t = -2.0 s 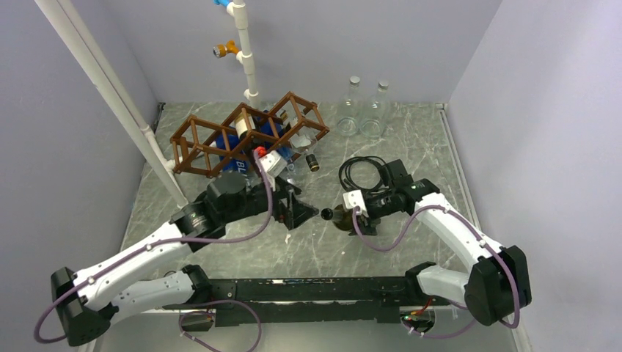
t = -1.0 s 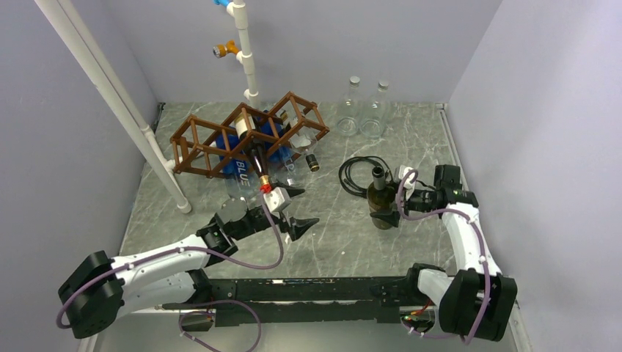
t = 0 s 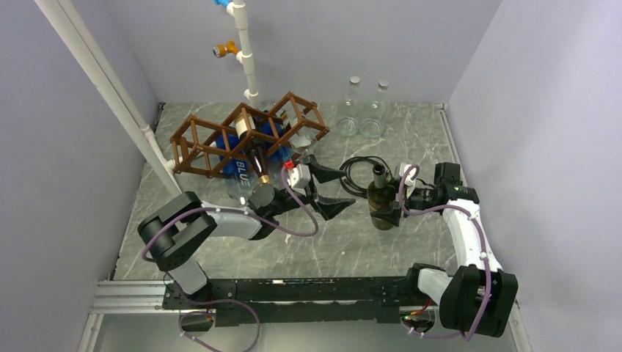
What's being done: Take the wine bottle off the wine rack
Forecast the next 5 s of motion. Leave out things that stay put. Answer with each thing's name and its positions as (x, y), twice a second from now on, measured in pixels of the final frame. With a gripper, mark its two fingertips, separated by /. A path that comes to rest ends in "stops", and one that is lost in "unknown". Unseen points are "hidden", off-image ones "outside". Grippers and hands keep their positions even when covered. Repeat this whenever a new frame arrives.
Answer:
dark green wine bottle: (382, 198) (381, 200) (381, 200) (378, 201) (366, 204) (356, 206) (350, 205) stops
robot's left gripper: (347, 175)/(355, 201) (373, 170)/(378, 193) (383, 176)/(386, 190) (384, 180)/(385, 186) (376, 185)/(378, 191) (367, 187)/(369, 194) (361, 184)/(366, 201) (347, 175)/(359, 204) (319, 182)/(333, 210) (304, 184)/(322, 210) (299, 187)/(317, 212)
robot's right gripper: (371, 212)/(376, 190) (371, 213)/(375, 192) (370, 214)/(375, 193) (370, 214)/(374, 193) (368, 216)/(373, 191) (370, 217)/(374, 189) (375, 209)/(379, 179) (370, 208)/(368, 176) (351, 200)/(346, 171) (346, 191)/(343, 177) (346, 187)/(345, 178)

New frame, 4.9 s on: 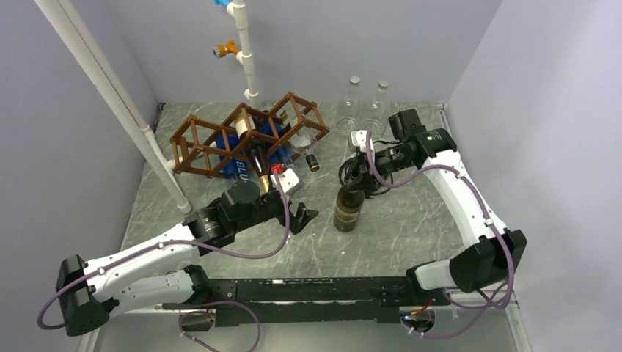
dark green wine bottle: (349, 204) (359, 182) (373, 150) (388, 126) (400, 117) stops
robot's left gripper: (300, 186)/(318, 212) (294, 184)/(314, 208) (289, 187)/(309, 211) (285, 186)/(306, 210) (282, 186)/(304, 209) (281, 185)/(303, 208) stops
robot's right gripper: (346, 188)/(344, 179) (355, 165)/(355, 155) (367, 124)/(372, 117) (387, 99)/(394, 94) (400, 89)/(408, 87) (402, 89)/(411, 88) (403, 86)/(411, 85) (400, 83)/(412, 82) (393, 78)/(416, 76) (393, 71)/(420, 68) (395, 64)/(424, 57)

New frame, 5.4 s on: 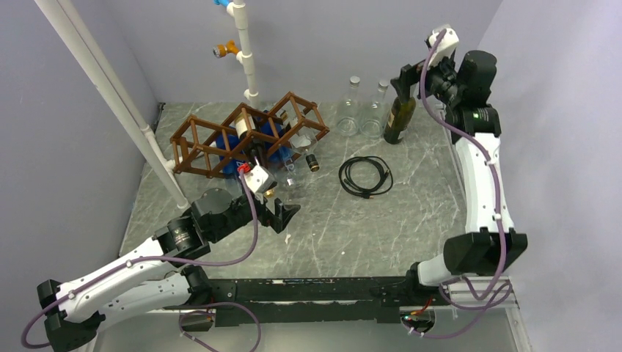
robot's left gripper: (277, 183)/(300, 205) (278, 184)/(300, 204) (250, 163)/(273, 175) (235, 160)/(255, 162) (226, 173)/(247, 168) (224, 179)/(244, 174) (228, 181)/(248, 177) stops
robot's right gripper: (392, 80)/(421, 64) (375, 136)/(395, 115) (364, 154)/(378, 133) (334, 164)/(345, 139) (311, 158)/(327, 137) (298, 153)/(322, 139) (299, 157)/(323, 145) (299, 158)/(320, 147) (300, 157)/(315, 150) stops

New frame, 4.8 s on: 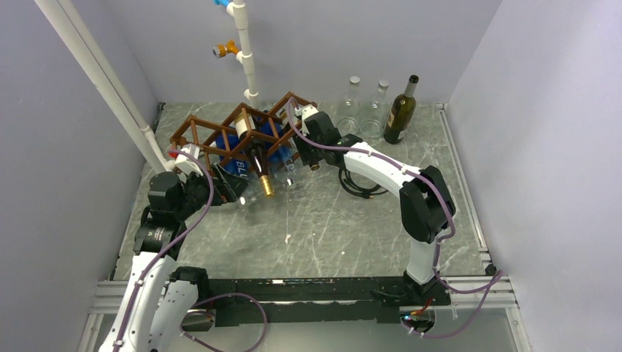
clear square bottle with black and gold label: (299, 137) (300, 135) (301, 136) (305, 141) (309, 146) (313, 150) (319, 157) (324, 166) (329, 170) (333, 180) (338, 193)
robot's left gripper: (231, 182)/(250, 180) (231, 183)/(250, 181) (230, 183)/(250, 181) (230, 183)/(250, 181) (230, 183)/(249, 181) (230, 183)/(249, 182) (231, 184)/(251, 183) (238, 181)/(256, 184) (263, 180)/(280, 195) (289, 177)/(297, 209) (313, 185)/(314, 218)
robot's right gripper: (301, 157)/(313, 151) (306, 155)/(312, 152) (308, 157)/(316, 153) (318, 167)/(325, 164) (324, 172)/(331, 169) (328, 174)/(334, 171) (336, 181)/(342, 179) (344, 193)/(349, 190) (351, 194)/(357, 190) (361, 200)/(365, 195) (366, 210)/(369, 204)

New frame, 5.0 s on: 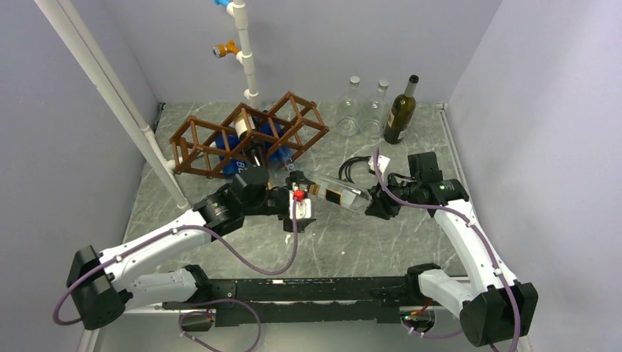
clear square bottle with black and gold label: (338, 194) (339, 197) (340, 199) (340, 202) (340, 205) (339, 215) (333, 210) (329, 201) (329, 198) stops
robot's left gripper: (315, 185)/(316, 218) (336, 181)/(334, 213) (342, 179)/(338, 209) (346, 186)/(341, 211) (346, 192)/(341, 213) (337, 208)/(333, 228) (334, 199)/(337, 220) (326, 200)/(334, 220) (324, 184)/(335, 203) (332, 187)/(343, 205) (333, 182)/(345, 200)
robot's right gripper: (366, 211)/(369, 204) (366, 214)/(369, 207) (369, 215)/(372, 208) (369, 216)/(371, 209) (368, 219)/(370, 213) (365, 220)/(369, 200) (371, 203)/(373, 179) (369, 191)/(369, 159) (364, 189)/(362, 160) (348, 186)/(343, 161) (341, 180)/(338, 163)

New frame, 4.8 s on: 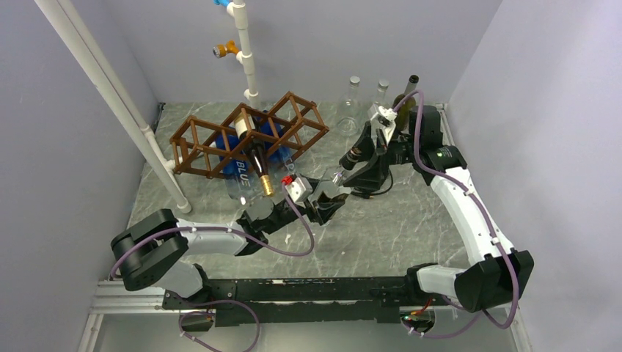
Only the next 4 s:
clear square bottle with black and gold label: (330, 193) (334, 193) (341, 198) (361, 192) (386, 185) (405, 170) (415, 156) (422, 143) (427, 135)
robot's left gripper: (332, 182)/(344, 200) (335, 184)/(347, 201) (333, 176)/(349, 200) (316, 170)/(331, 192) (291, 146)/(308, 168) (277, 155)/(296, 179) (268, 150)/(289, 173) (264, 148)/(285, 171) (262, 148)/(284, 171)
robot's right gripper: (343, 183)/(339, 162) (338, 169)/(338, 164) (339, 173)/(339, 166) (357, 170)/(359, 163) (387, 161)/(392, 155) (408, 141)/(414, 137) (423, 119)/(429, 116) (431, 109)/(439, 108) (435, 103)/(443, 103)

